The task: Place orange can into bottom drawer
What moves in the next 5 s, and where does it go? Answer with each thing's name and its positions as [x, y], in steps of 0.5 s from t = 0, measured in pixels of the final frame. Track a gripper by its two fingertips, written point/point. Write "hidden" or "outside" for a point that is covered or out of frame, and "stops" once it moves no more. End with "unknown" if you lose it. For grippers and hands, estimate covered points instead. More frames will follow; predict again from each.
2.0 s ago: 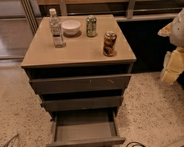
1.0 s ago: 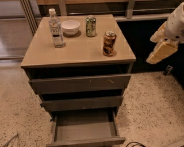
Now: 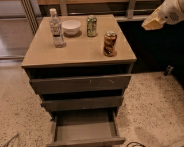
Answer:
robot gripper with yellow fingers: [143, 27]/[143, 24] [138, 28]/[138, 25] [130, 29]/[131, 26] [124, 32]/[125, 27] [120, 38]/[123, 27] [117, 44]/[126, 22] [112, 44]/[121, 24] [107, 47]/[116, 27] [104, 53]/[112, 31] [104, 50]/[109, 36] [104, 47]/[106, 40]

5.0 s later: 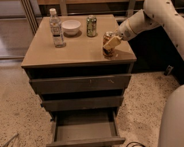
orange soda can: [109, 44] [111, 48] [113, 52] [117, 63] [114, 67] [110, 85] [106, 102] [104, 105] [101, 111] [100, 117] [100, 121]
robot gripper with yellow fingers: [104, 47]/[106, 40] [107, 52]/[109, 42] [109, 56]/[111, 45] [112, 69]/[114, 56] [109, 73]/[111, 60] [106, 90]/[107, 78] [102, 108]/[103, 96] [101, 111]/[102, 99] [99, 117]/[98, 106] [98, 122]/[97, 112] [98, 126]/[97, 116]

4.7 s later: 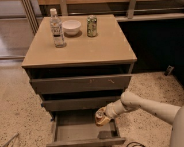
orange soda can: [99, 119] [100, 122] [100, 125] [100, 126] [98, 126] [97, 126] [96, 126] stops
robot gripper with yellow fingers: [97, 124]/[97, 114] [98, 127]/[97, 117] [98, 130]/[97, 121] [98, 131]/[97, 121] [97, 131]/[96, 121] [95, 130]/[95, 121] [95, 131]/[94, 121] [95, 131]/[94, 122] [95, 131]/[94, 122] [96, 133]/[94, 119] [98, 135]/[95, 116]

